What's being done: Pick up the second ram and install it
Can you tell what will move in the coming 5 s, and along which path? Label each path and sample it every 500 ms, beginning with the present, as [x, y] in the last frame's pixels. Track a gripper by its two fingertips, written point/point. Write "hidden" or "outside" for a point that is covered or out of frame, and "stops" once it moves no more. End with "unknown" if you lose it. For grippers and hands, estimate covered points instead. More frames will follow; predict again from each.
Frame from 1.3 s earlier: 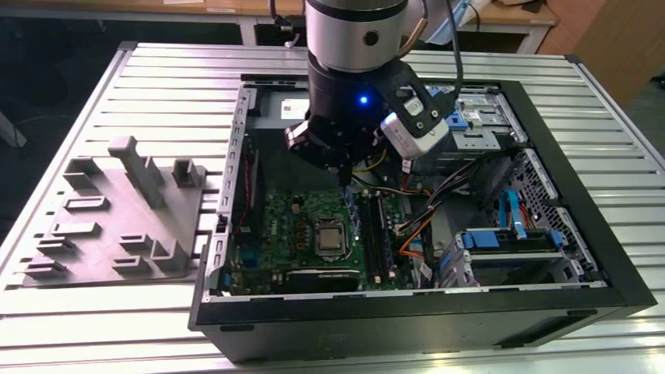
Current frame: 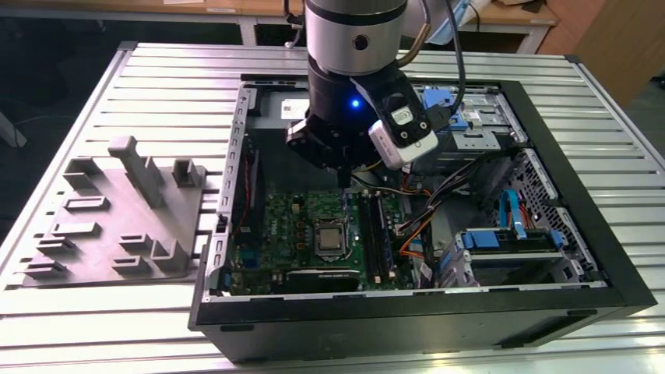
RAM stick: [344, 188] [347, 189] [350, 189] [353, 190] [357, 192] [362, 194] [364, 196] [366, 199] [369, 202] [370, 204] [372, 207]
gripper: [344, 182]/[343, 182] [344, 182]/[343, 182] [348, 182]/[347, 182] [353, 182]/[351, 182] [356, 183]/[355, 183] [359, 185]/[358, 185] [362, 187]/[361, 187] [364, 189]/[363, 189] [367, 191]/[366, 191] [371, 192]/[370, 192] [372, 195]/[371, 195]

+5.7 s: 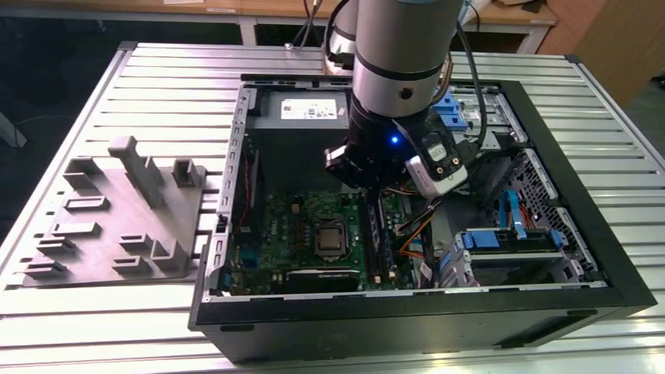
RAM stick: [374, 211] [374, 211] [374, 212] [373, 214] [373, 215] [374, 217] [374, 218] [373, 220] stops
gripper: [371, 198]/[370, 198] [371, 198]/[370, 198] [371, 200]/[370, 200] [371, 201]/[370, 201] [371, 203]/[370, 203] [372, 204]/[371, 204] [372, 205]/[371, 205] [371, 207]/[370, 207] [371, 210]/[370, 210] stops

